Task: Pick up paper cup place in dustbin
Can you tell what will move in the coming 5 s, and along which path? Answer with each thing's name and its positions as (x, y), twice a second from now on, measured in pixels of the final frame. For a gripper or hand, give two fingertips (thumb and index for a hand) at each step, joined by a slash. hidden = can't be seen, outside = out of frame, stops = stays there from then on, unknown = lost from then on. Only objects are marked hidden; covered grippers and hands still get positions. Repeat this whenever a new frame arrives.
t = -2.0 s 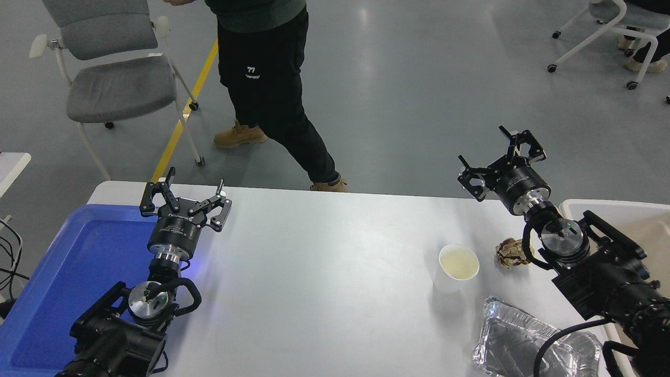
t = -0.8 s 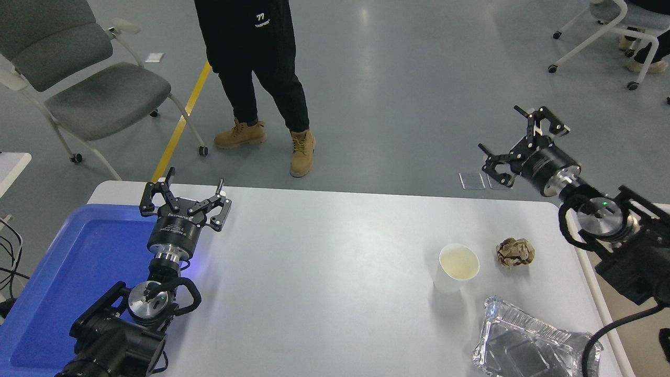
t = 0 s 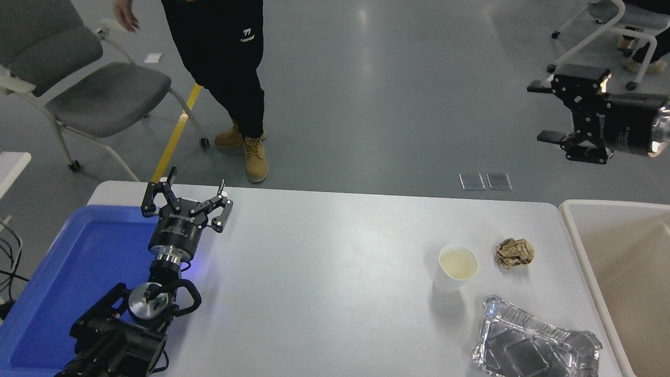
colourful puzzle cube: hidden (183, 4) (184, 91) (175, 100) (135, 85) (108, 67) (108, 64) (125, 69) (147, 81) (160, 76) (155, 77)
grey wheeled chair: (92, 91) (92, 91) (92, 91) (90, 92) (80, 94) (71, 96) (69, 96) (84, 94) (104, 94) stops
left hand: (138, 25)/(133, 31) (104, 15)/(96, 27) (106, 107)/(102, 119) (163, 112)/(169, 121) (135, 82)/(142, 97) (106, 61)/(114, 76) (106, 59)/(111, 73) (96, 35)/(103, 42) outside outside (125, 60)/(124, 71)
right hand: outside (196, 7)/(184, 20) (186, 86)/(191, 98) (173, 93)/(185, 105) (132, 76)/(145, 90) (104, 58)/(118, 70) (103, 53)/(118, 67) (121, 59)/(135, 74) (146, 71)/(158, 85) (158, 67)/(169, 82) (154, 68)/(166, 83)
robot's right gripper: (527, 89)/(538, 133) (507, 178)/(550, 190) (562, 242)/(618, 238) (582, 252)/(645, 261) (573, 236)/(635, 246) (521, 216)/(575, 212) (474, 233)/(519, 224) (459, 253)/(500, 245) (456, 259)/(496, 251) (465, 266)/(476, 263) (475, 264)/(475, 264)

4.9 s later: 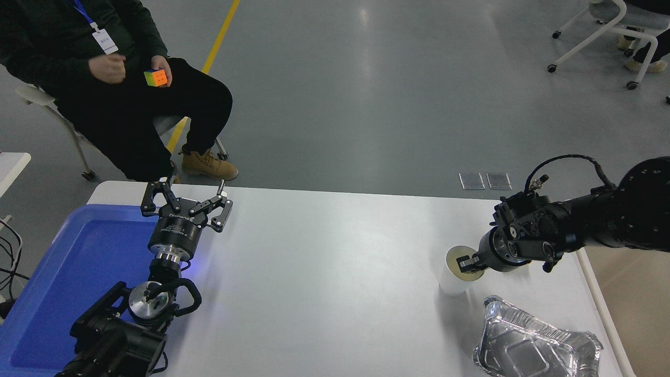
white paper cup: (461, 269) (467, 256) (486, 227) (527, 179) (583, 117) (637, 90) (660, 149) (659, 221) (651, 259) hidden hidden
colourful puzzle cube: (156, 78) (149, 72) (144, 66) (139, 58) (137, 53) (137, 54) (137, 54) (137, 54) (137, 54) (132, 71) (143, 90)
left hand: (125, 58)/(124, 68) (125, 75)/(124, 84) (120, 82)/(117, 90) (101, 82)/(97, 89) (95, 80)/(91, 88) (95, 81)/(91, 89) (96, 83)/(92, 90) (97, 83)/(93, 90) (98, 83)/(94, 90) (119, 72)/(129, 88) (138, 85)/(146, 101)
right hand: (155, 69)/(166, 84) (148, 63)/(160, 78) (142, 57)/(156, 71) (137, 49)/(150, 61) (135, 45)/(148, 57) (135, 45)/(148, 58) (135, 46)/(148, 59) (135, 46)/(148, 59) (135, 46)/(148, 59) (128, 61)/(142, 76) (138, 80)/(151, 95)
robot's right gripper: (475, 265)/(475, 265) (478, 258)/(478, 258) (504, 208)/(504, 208) (547, 170)/(547, 170) (601, 102)/(601, 102) outside outside outside (664, 281)/(664, 281) outside (654, 217)/(656, 258)

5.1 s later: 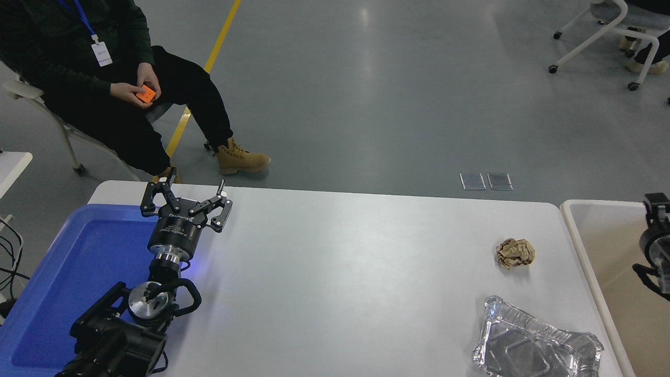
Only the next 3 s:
colourful puzzle cube: (146, 94) (159, 102) (164, 105) (158, 99) (157, 103) stops
left hand: (141, 89)/(149, 105) (155, 97)/(165, 113) (160, 99)/(170, 117) (153, 93)/(163, 112) (150, 98)/(156, 113) stops
right hand: (140, 84)/(154, 98) (154, 93)/(168, 107) (160, 95)/(172, 111) (158, 89)/(168, 106) (154, 95)/(166, 108) (155, 96)/(166, 110) (159, 97)/(169, 113)
robot's right gripper: (653, 202)/(656, 243) (642, 132)/(653, 172) (628, 91)/(669, 119) (536, 104)/(592, 110) (446, 207)/(500, 193) (455, 251)/(513, 241) (468, 246)/(531, 246)

